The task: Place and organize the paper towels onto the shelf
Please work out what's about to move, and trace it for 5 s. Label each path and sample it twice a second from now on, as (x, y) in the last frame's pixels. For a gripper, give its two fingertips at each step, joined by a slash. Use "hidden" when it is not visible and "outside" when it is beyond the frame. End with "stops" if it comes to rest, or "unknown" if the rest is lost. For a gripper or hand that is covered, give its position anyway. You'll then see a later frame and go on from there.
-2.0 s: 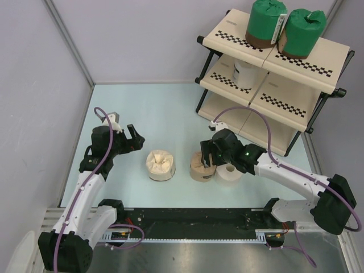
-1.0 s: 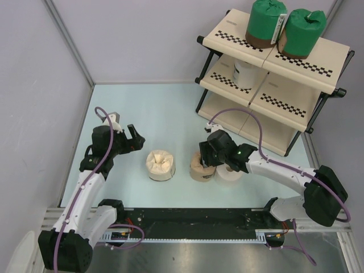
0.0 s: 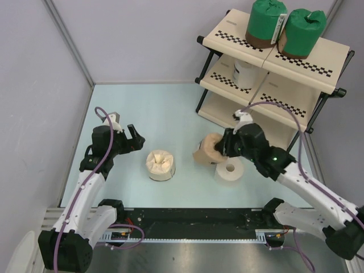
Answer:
brown wrapped paper roll: (210, 150) (260, 117) (273, 102) (272, 93) (272, 86) stops
robot's right gripper: (217, 145)/(222, 145) (275, 111)/(281, 114) (287, 98)/(292, 102) (282, 89)/(287, 92) (277, 82)/(290, 91) (271, 82)/(286, 89) (234, 147)/(250, 150) (235, 164)/(250, 169) (234, 166)/(248, 171) (231, 169)/(244, 173) (232, 169)/(240, 172)

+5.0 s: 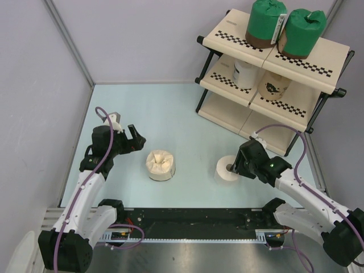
plain white paper roll: (229, 170) (231, 151) (237, 127) (241, 119) (242, 116) (240, 118) (238, 115) stops
robot's right gripper: (232, 169)/(240, 172) (237, 150)/(244, 154) (243, 127)/(248, 132) (245, 120)/(250, 126) (247, 116)/(251, 122) (245, 113)/(251, 122) (242, 112)/(249, 121) (213, 126)/(224, 131) (172, 153)/(184, 150) (162, 158)/(176, 155) (161, 162)/(171, 159)

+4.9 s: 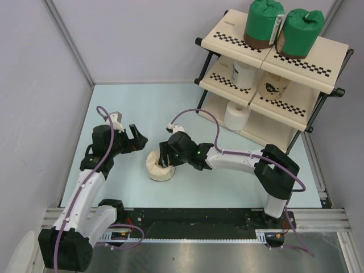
cream wrapped paper roll: (161, 165) (166, 164) (218, 138) (254, 130) (260, 126) stops
robot's left gripper: (130, 142)/(147, 139) (130, 142)/(147, 139) (130, 142)/(147, 139) (131, 142)/(147, 139) (131, 142)/(147, 139) (131, 142)/(148, 139) (131, 142)/(148, 139) (132, 142)/(149, 140) (134, 141)/(150, 140) (143, 138)/(156, 135) (172, 100)/(186, 98)
robot's right gripper: (160, 162)/(172, 159) (169, 160)/(174, 159) (227, 137)/(233, 139) (261, 133)/(264, 137) (265, 129)/(268, 134) (267, 126)/(270, 132) (265, 119)/(272, 132) (259, 128)/(268, 138) (281, 130)/(291, 145) (287, 129)/(296, 145) (279, 130)/(288, 145)

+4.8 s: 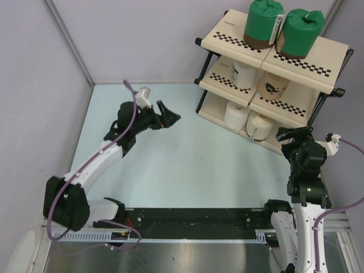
brown wrapped paper roll: (273, 85) (273, 85) (273, 85) (273, 85) (268, 88) (245, 103) (225, 116) (221, 117) stops
plain white paper roll: (237, 115) (237, 115) (237, 115) (236, 116) (232, 120) (213, 138) (197, 153) (193, 155) stops
cream wrapped paper roll: (260, 126) (260, 126) (260, 126) (260, 126) (256, 130) (239, 144) (225, 156) (221, 157) stops
beige three-tier shelf: (270, 83) (270, 83) (270, 83) (269, 83) (263, 87) (236, 100) (213, 111) (208, 112) stops
green wrapped paper roll: (263, 24) (263, 24) (263, 24) (263, 24) (255, 28) (224, 47) (196, 63) (191, 65) stops
green wrapped paper roll: (299, 34) (299, 34) (299, 34) (299, 34) (292, 37) (263, 51) (238, 64) (233, 65) stops
white wrapped roll with label: (245, 73) (245, 73) (245, 73) (245, 74) (239, 78) (214, 97) (192, 113) (187, 116) stops
robot's left gripper: (166, 118)/(179, 116) (182, 80)/(198, 81) (195, 69)/(211, 73) (202, 71)/(208, 73) (200, 78)/(202, 79) (173, 104)/(175, 105) (147, 126)/(149, 126) (132, 138)/(149, 135) (125, 151)/(140, 148) (150, 137)/(150, 137) (159, 119)/(159, 119)
robot's right gripper: (281, 128)/(290, 144) (277, 130)/(285, 145) (275, 131)/(284, 145) (273, 132)/(283, 146) (271, 132)/(281, 146) (269, 135)/(279, 147) (261, 140)/(273, 150) (258, 144)/(270, 152) (255, 150)/(259, 154) (261, 132)/(261, 133) (236, 127)/(236, 127)

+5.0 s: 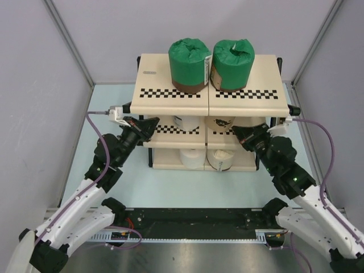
brown wrapped paper roll: (220, 117) (223, 115) (225, 113) (225, 113) (225, 113) (224, 112) (223, 111) stops
plain white paper roll: (193, 155) (194, 152) (196, 149) (196, 149) (196, 149) (195, 148) (195, 147) stops
cream wrapped paper roll: (221, 157) (222, 155) (224, 153) (224, 153) (224, 153) (223, 152) stops
beige three-tier shelf: (208, 112) (210, 109) (212, 107) (212, 107) (212, 107) (212, 106) (210, 105) stops
green wrapped paper roll: (189, 65) (193, 62) (197, 59) (197, 59) (197, 59) (196, 58) (195, 56) stops
green wrapped paper roll: (232, 65) (235, 62) (238, 60) (238, 60) (238, 60) (238, 60) (237, 58) stops
white wrapped roll with label: (187, 116) (189, 113) (192, 110) (192, 110) (192, 109) (193, 108) (194, 105) (196, 102) stops
robot's left gripper: (159, 118)/(159, 118) (164, 103)/(164, 103) (172, 118)/(172, 118) (174, 120)/(174, 120) (177, 109)/(177, 109) (177, 102)/(177, 102) (175, 100)/(175, 100) (182, 97)/(182, 97) (179, 102)/(179, 102) (168, 112)/(168, 112) (161, 150)/(161, 150)
robot's right gripper: (234, 127)/(234, 127) (242, 118)/(242, 118) (244, 118)/(244, 118) (250, 116)/(250, 116) (254, 112)/(254, 112) (246, 107)/(246, 107) (244, 106)/(244, 106) (239, 105)/(239, 105) (241, 106)/(241, 106) (250, 112)/(250, 112) (248, 146)/(248, 146)

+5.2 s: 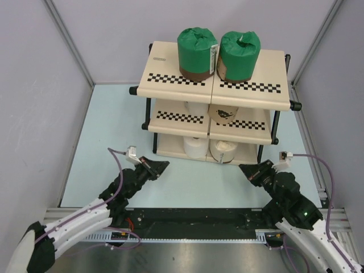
brown wrapped paper roll: (224, 109) (224, 109) (223, 109) (223, 108) (222, 107) (222, 107) (222, 106) (222, 103) stops
plain white paper roll: (196, 145) (196, 145) (195, 144) (195, 143) (195, 142) (195, 141) (195, 141) (195, 139) stops
cream wrapped paper roll: (224, 150) (224, 150) (223, 149) (222, 148) (222, 147) (222, 147) (222, 146) (222, 144) stops
beige three-tier shelf: (211, 103) (211, 103) (210, 102) (210, 101) (209, 101) (209, 101) (209, 100) (209, 98) stops
green wrapped paper roll: (197, 53) (197, 53) (196, 53) (196, 52) (196, 51) (196, 51) (195, 50) (194, 48) stops
green wrapped paper roll: (238, 57) (238, 57) (238, 56) (237, 55) (237, 55) (237, 54) (236, 53) (235, 50) stops
white wrapped roll with label: (197, 101) (197, 101) (197, 100) (197, 99) (196, 98) (196, 98) (196, 97) (195, 96) stops
robot's left gripper: (168, 162)/(168, 162) (181, 162)/(181, 162) (187, 152)/(187, 152) (189, 144)/(189, 144) (192, 148)/(192, 148) (192, 150)/(192, 150) (190, 154)/(190, 154) (189, 154)/(189, 154) (188, 154)/(188, 154) (186, 161)/(186, 161) (187, 159)/(187, 159)
robot's right gripper: (240, 165)/(240, 165) (229, 163)/(229, 163) (234, 158)/(234, 158) (233, 154)/(233, 154) (234, 152)/(234, 152) (243, 150)/(243, 150) (247, 136)/(247, 136) (252, 128)/(252, 128) (255, 130)/(255, 130) (251, 152)/(251, 152) (247, 161)/(247, 161)

